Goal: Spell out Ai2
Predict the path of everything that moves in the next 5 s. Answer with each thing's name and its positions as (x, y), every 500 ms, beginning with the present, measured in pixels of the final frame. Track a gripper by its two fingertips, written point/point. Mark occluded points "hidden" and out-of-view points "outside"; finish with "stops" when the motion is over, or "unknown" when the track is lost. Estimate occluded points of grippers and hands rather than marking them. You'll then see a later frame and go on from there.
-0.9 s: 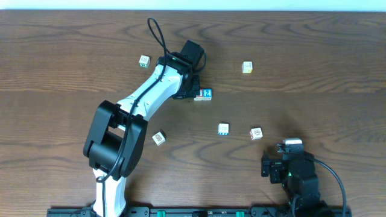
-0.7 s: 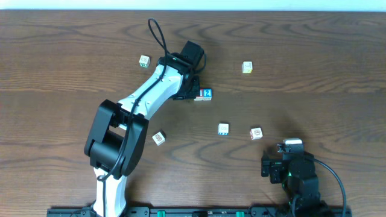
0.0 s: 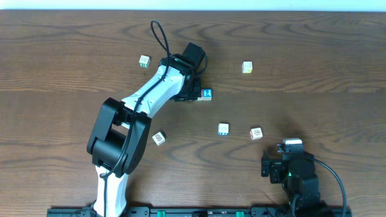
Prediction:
robot's left gripper: (192, 93)/(199, 92) (191, 92)/(201, 92) (190, 90)/(200, 90) (187, 84)/(187, 84) (186, 95)/(187, 95) (188, 93)/(189, 93) (188, 95)/(188, 95) (190, 91)/(190, 91) (182, 91)/(183, 91) (128, 21)/(163, 9) (85, 46)/(129, 40)

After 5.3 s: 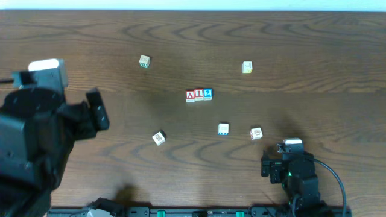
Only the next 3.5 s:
robot's left gripper: (54, 87)/(104, 83) (54, 129)/(94, 119) (82, 141)/(114, 133) (91, 144)/(120, 138) stops

